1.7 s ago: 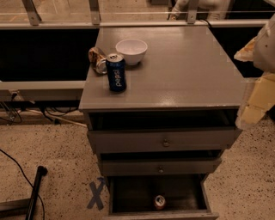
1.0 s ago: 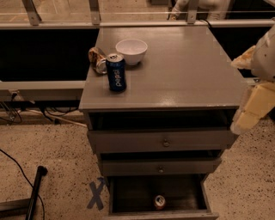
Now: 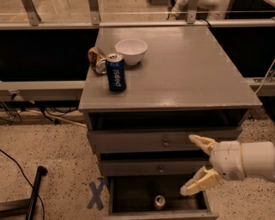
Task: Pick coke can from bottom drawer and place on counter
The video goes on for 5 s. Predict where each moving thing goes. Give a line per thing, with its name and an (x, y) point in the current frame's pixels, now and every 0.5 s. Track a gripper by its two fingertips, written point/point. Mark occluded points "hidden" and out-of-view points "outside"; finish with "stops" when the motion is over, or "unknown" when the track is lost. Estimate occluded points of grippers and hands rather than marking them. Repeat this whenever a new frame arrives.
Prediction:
robot gripper: (190, 137)/(182, 192) (193, 142)/(182, 196) (194, 150)/(180, 200) (194, 158)/(176, 205) (194, 166)/(172, 210) (192, 171)/(173, 214) (190, 175)/(173, 217) (186, 178)/(172, 218) (180, 177)/(166, 213) (172, 183)/(163, 205) (168, 187)/(162, 203)

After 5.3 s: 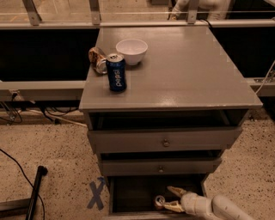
red coke can: (159, 203) (159, 202) (159, 202) (159, 202) (159, 201) (159, 200) (162, 199) (172, 198) (183, 196) (191, 195) (192, 194)
robot gripper: (168, 188)/(161, 204) (165, 189)/(160, 205) (163, 190)/(158, 207) (161, 191)/(158, 208) (161, 191)/(157, 207) (160, 192)/(157, 206) (163, 190)/(160, 205) (176, 188)/(172, 206) (186, 186)/(183, 205) (193, 184)/(190, 204) (194, 183)/(192, 203)

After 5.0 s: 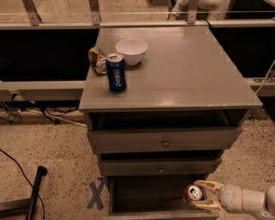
red coke can: (192, 194) (192, 191) (193, 189) (192, 180) (191, 164) (191, 156) (190, 134) (190, 119) (185, 109) (181, 94) (181, 81)
robot gripper: (194, 183)/(192, 203) (192, 178)/(193, 201) (191, 176)/(195, 202) (186, 164)/(196, 194) (184, 147)/(198, 177) (184, 140)/(197, 169) (182, 117)/(193, 145) (183, 99)/(192, 125) (179, 88)/(187, 113) (175, 73)/(184, 98) (176, 59)/(182, 82)

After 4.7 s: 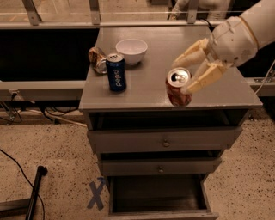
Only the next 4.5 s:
red coke can: (179, 87) (182, 78) (189, 72) (199, 70) (211, 70) (215, 71) (217, 73) (218, 74) (214, 75) (211, 76)
robot gripper: (172, 66)/(182, 91) (177, 56)/(183, 77) (186, 51)/(187, 69) (196, 49)/(195, 65) (209, 51)/(207, 66) (216, 51)/(211, 66) (220, 53)/(214, 68) (222, 54)/(215, 69) (219, 56)/(212, 68) (217, 57)/(210, 68)

